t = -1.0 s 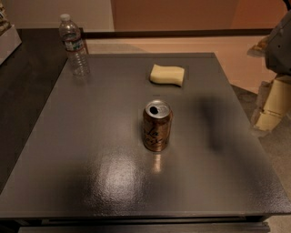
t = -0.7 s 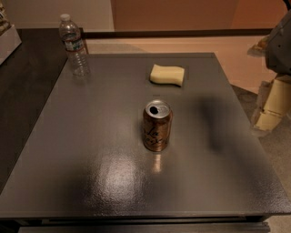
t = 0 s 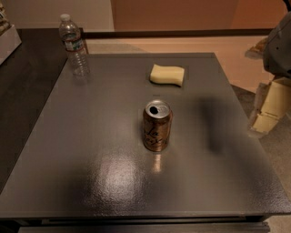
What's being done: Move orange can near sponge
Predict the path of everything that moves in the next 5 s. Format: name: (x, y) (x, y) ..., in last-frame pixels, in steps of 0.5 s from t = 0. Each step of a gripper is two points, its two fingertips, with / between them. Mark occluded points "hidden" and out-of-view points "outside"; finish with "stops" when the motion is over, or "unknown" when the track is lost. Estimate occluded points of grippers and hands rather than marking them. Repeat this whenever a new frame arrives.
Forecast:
orange can: (157, 126) (157, 126) (157, 126) (157, 126) (157, 126) (157, 126) (158, 124) (158, 120) (158, 117) (169, 101) (180, 85)
robot gripper: (251, 134)/(246, 55) (226, 149)/(220, 69) (207, 157)/(202, 78) (192, 159)/(189, 81) (181, 156)/(180, 81) (175, 153)/(173, 81) (170, 145)/(168, 85) (164, 135)/(164, 91) (159, 124)/(160, 96) (168, 107)/(171, 82) (176, 90)/(182, 67)

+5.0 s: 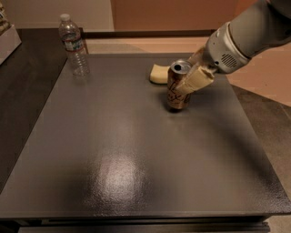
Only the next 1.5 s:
robot gripper: (176, 90)/(182, 67) (178, 85)/(184, 65) (177, 83)/(184, 65) (175, 84)/(183, 64)

